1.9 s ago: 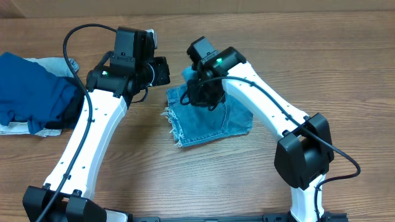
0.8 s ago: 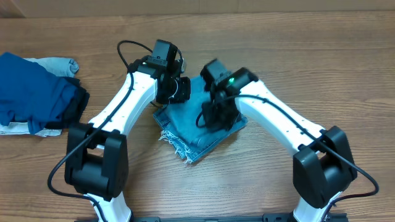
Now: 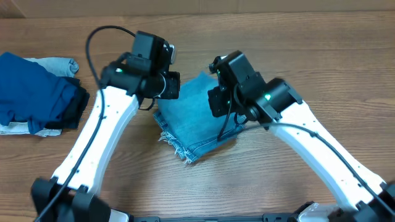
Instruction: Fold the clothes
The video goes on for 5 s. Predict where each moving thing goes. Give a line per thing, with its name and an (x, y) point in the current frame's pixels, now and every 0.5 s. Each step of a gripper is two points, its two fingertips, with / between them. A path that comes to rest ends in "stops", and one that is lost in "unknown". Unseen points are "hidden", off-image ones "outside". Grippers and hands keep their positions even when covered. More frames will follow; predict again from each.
blue denim shorts with frayed hem: (196, 118) (196, 120) (196, 119) (196, 119) (198, 118) (203, 117) (207, 116) (209, 112) (208, 104) (193, 92) (190, 100)
robot's left gripper: (174, 88)/(174, 88) (175, 119)/(175, 119) (162, 77)/(166, 77) (146, 111)/(153, 110) (139, 145)/(155, 128) (158, 154)/(168, 136) (169, 142)/(181, 127) (183, 135)/(198, 126) (186, 128)/(187, 128) (179, 94)/(180, 94) (151, 139)/(171, 122)
robot's right gripper: (215, 99)/(215, 99) (192, 150)/(192, 150) (194, 128)/(200, 127) (234, 94)/(260, 97) (289, 76)/(311, 94) (287, 83)/(310, 101) (287, 85)/(310, 104) (286, 87)/(309, 105) stops

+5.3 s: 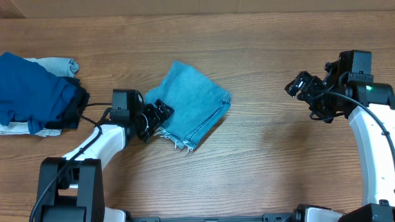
blue denim shorts with frayed hem: (189, 105) (195, 109) (153, 101) (78, 85) (32, 76) (29, 80) (21, 82) (18, 83) stops
robot's left gripper: (158, 129)/(173, 113) (176, 123)/(177, 122) (155, 52)/(157, 52) (4, 85)/(5, 83) (1, 71)/(2, 70) (9, 93)/(10, 92) outside (11, 61)/(11, 61) (27, 75)/(27, 75) (37, 49)/(42, 48) (87, 86)/(128, 92)
robot's right gripper: (286, 88)/(309, 107) (286, 88)/(309, 107) (286, 89)/(309, 108) (286, 89)/(309, 108) (286, 88)/(309, 107) (286, 88)/(309, 107) (286, 89)/(309, 108) (286, 90)/(309, 109) (284, 98)/(308, 117) (293, 74)/(322, 83) (313, 74)/(351, 76)

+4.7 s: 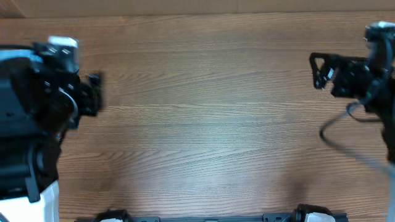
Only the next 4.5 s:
robot's left gripper: (77, 72)/(108, 75) (90, 84)/(129, 89) (99, 83)/(134, 86) (104, 84)/(137, 86) (104, 84)/(137, 86) (104, 84)/(138, 87) (83, 108)/(124, 111) (109, 135)/(143, 139) (113, 140)/(146, 143) (113, 139)/(146, 143)
robot's right gripper: (313, 58)/(349, 61) (312, 76)/(349, 79) (315, 80)/(355, 80) (283, 145)/(314, 144) (279, 149)/(308, 148) stops

